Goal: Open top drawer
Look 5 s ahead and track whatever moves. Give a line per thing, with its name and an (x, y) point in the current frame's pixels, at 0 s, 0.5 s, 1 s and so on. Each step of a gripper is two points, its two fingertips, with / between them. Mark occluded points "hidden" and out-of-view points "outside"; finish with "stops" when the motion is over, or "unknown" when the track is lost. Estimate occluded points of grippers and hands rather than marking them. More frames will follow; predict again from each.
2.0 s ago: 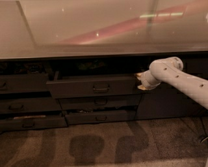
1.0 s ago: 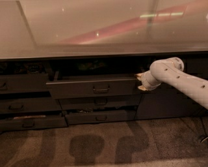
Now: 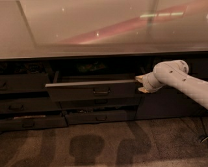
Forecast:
dark gray drawer: (99, 79) (99, 80) (99, 81) (99, 81) (99, 81) (99, 82) (99, 83) stops
robot gripper: (135, 77)/(138, 89) (135, 78)/(138, 90) (135, 81)/(139, 92) (135, 80)/(138, 91) (135, 80)/(138, 91) (135, 81)/(140, 96) (136, 74)/(145, 99) (137, 66)/(150, 100) (138, 69)/(147, 95) (139, 76)/(143, 88) (141, 81)/(142, 84)

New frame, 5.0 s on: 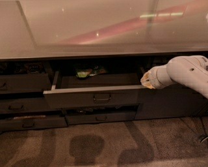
dark gray drawer: (99, 83) (99, 83) (99, 84) (100, 84) (100, 85) (100, 86) (100, 88) (100, 93) (101, 100) (102, 105) (102, 107)
robot gripper: (141, 81)/(142, 84) (139, 83)/(140, 86) (137, 83)/(138, 85) (137, 83)/(138, 86) (137, 83)/(138, 86) (136, 85)/(138, 88) (136, 88)/(138, 91) (136, 92)/(138, 95) (136, 98)/(138, 101) stops

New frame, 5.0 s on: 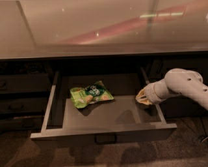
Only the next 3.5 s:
dark gray drawer: (102, 107) (102, 107) (102, 107) (102, 108) (103, 111) (103, 111) (103, 115) (103, 118)
robot gripper: (136, 98)/(137, 101) (132, 89)/(143, 112) (132, 83)/(147, 117) (133, 90)/(148, 124) (132, 99)/(148, 132) (131, 99)/(149, 133) (131, 102)/(150, 137) (131, 104)/(151, 140)

